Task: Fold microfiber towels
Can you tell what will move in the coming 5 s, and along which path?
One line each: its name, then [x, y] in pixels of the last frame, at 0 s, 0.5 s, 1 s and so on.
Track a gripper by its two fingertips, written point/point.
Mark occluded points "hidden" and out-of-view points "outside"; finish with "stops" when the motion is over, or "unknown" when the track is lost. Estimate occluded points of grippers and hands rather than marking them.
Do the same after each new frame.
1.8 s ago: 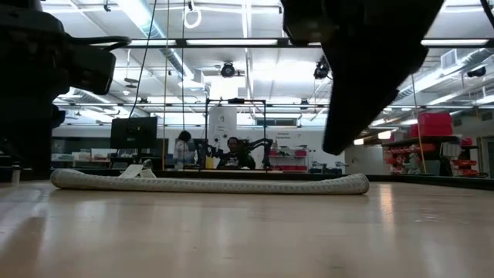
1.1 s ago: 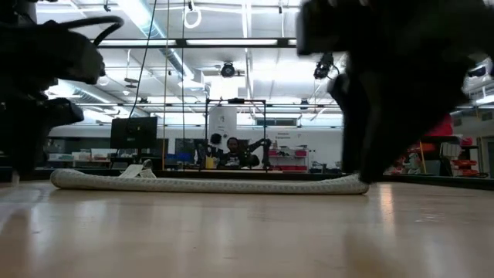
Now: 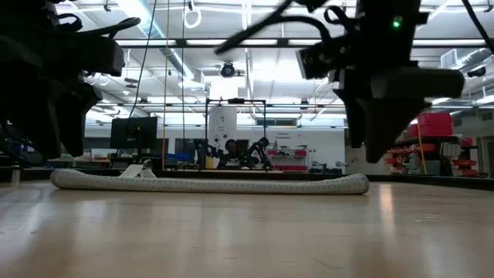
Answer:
white microfiber towel: [210, 183] [210, 183] [210, 183] [210, 183] [210, 183] [210, 183] [210, 183] [209, 181] [210, 172] [211, 164] [213, 158]
robot's left gripper: [77, 156]/[53, 158] [80, 156]/[58, 161] [75, 175]/[49, 187] [76, 181]/[49, 194] [76, 181]/[50, 194] [77, 180]/[52, 193] [80, 180]/[65, 189] [71, 184]/[71, 185] [91, 140]/[91, 140] [96, 124]/[96, 124] [94, 121]/[94, 121]
robot's right gripper: [373, 161]/[356, 147] [371, 173]/[356, 157] [348, 170]/[337, 154] [346, 171]/[336, 156] [351, 199]/[337, 178] [350, 197]/[340, 180] [348, 187]/[347, 185] [346, 184]/[346, 183] [353, 181]/[353, 181] [362, 172]/[362, 172] [355, 152]/[355, 152]

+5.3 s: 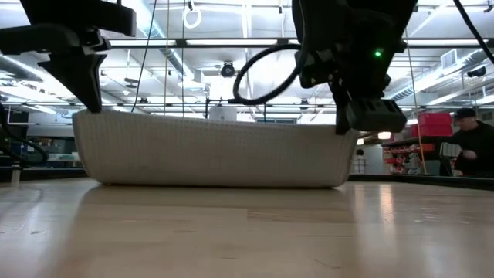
white microfiber towel: [213, 152] [212, 155] [204, 159] [202, 160] [201, 162] [200, 164] [199, 167] [200, 170] [200, 171] [198, 172] [194, 175]
robot's left gripper: [95, 111]/[95, 111] [92, 108]/[92, 108] [88, 111]/[88, 111] [101, 121]/[101, 121] [96, 132]/[96, 132] [105, 138]/[105, 138] [116, 139]/[116, 139] [107, 155]/[107, 155] [112, 154]/[112, 154] [114, 157]/[114, 157] [112, 161]/[112, 162]
robot's right gripper: [342, 134]/[342, 134] [344, 138]/[344, 138] [325, 129]/[325, 129] [306, 136]/[306, 136] [303, 140]/[303, 140] [295, 144]/[295, 144] [310, 165]/[310, 165] [306, 163]/[306, 163] [303, 163]/[303, 163] [297, 164]/[297, 164] [287, 164]/[287, 164]

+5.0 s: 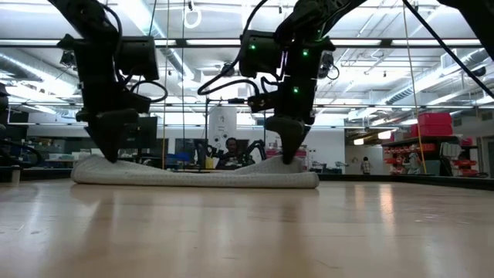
robot's left gripper: [112, 161]/[112, 162] [109, 163]/[109, 163] [115, 159]/[115, 159] [119, 158]/[119, 158] [122, 157]/[122, 157] [125, 157]/[125, 157] [125, 155]/[129, 156] [123, 151]/[131, 155] [127, 149]/[137, 152] [151, 132]/[160, 132] [160, 127]/[168, 124]
robot's right gripper: [287, 164]/[287, 164] [301, 168]/[301, 168] [301, 168]/[301, 168] [301, 167]/[301, 167] [300, 167]/[300, 167] [300, 167]/[300, 167] [299, 169]/[301, 165] [297, 171]/[302, 164] [287, 170]/[294, 166] [284, 170]/[293, 168] [275, 167]/[292, 168]

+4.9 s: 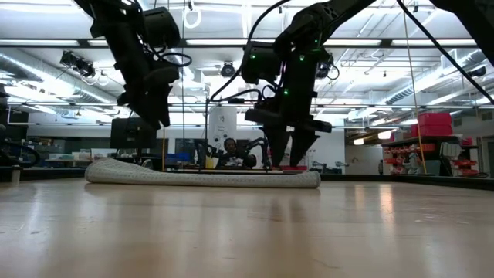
robot's left gripper: [158, 129]/[166, 126] [159, 127]/[166, 124] [158, 128]/[165, 125] [142, 133]/[148, 130] [105, 127]/[108, 125] [90, 145]/[94, 144] [79, 168]/[83, 168] [75, 167]/[78, 169] [87, 171]/[87, 171] [86, 182]/[86, 182] [87, 183]/[87, 183]
robot's right gripper: [276, 169]/[292, 169] [286, 168]/[304, 167] [303, 171]/[322, 168] [304, 171]/[324, 168] [305, 171]/[325, 168] [307, 171]/[326, 168] [308, 171]/[326, 167] [309, 171]/[326, 167] [310, 170]/[326, 167] [305, 171]/[325, 168] [318, 194]/[339, 191]

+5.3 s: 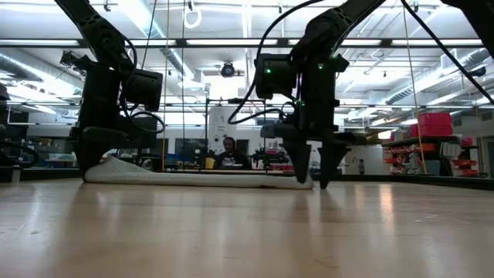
white microfiber towel: [197, 178] [196, 177] [195, 177] [194, 174] [190, 170] [181, 158] [172, 157] [166, 156] [162, 155] stops
robot's right gripper: [304, 195]/[325, 195] [301, 194]/[317, 195] [299, 193]/[300, 193] [286, 169]/[286, 169] [269, 144]/[269, 144] [240, 102]/[240, 102] [214, 102]/[215, 103] [181, 96]/[181, 97] [173, 96]/[173, 96] stops

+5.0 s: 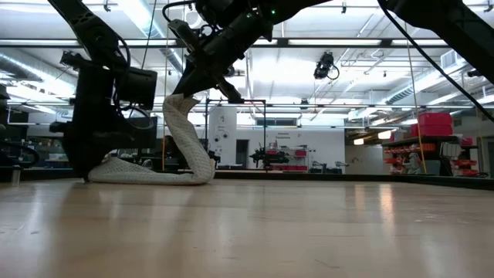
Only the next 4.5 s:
white microfiber towel: [161, 155] [161, 155] [159, 155] [156, 155] [154, 154] [151, 153] [147, 152] [148, 156] [141, 163] [135, 171]
robot's left gripper: [80, 178]/[88, 181] [67, 173]/[75, 178] [69, 150]/[81, 152] [85, 119]/[97, 120] [91, 110]/[103, 110] [96, 110]/[107, 109] [99, 109]/[111, 109] [101, 108]/[113, 107] stops
robot's right gripper: [173, 97]/[174, 97] [174, 96]/[174, 97] [172, 94]/[172, 95] [159, 100]/[159, 100] [155, 98]/[156, 98] [154, 91]/[154, 92] [144, 88]/[144, 89] [145, 100]/[146, 100] [142, 95]/[143, 97] [136, 86]/[145, 98]

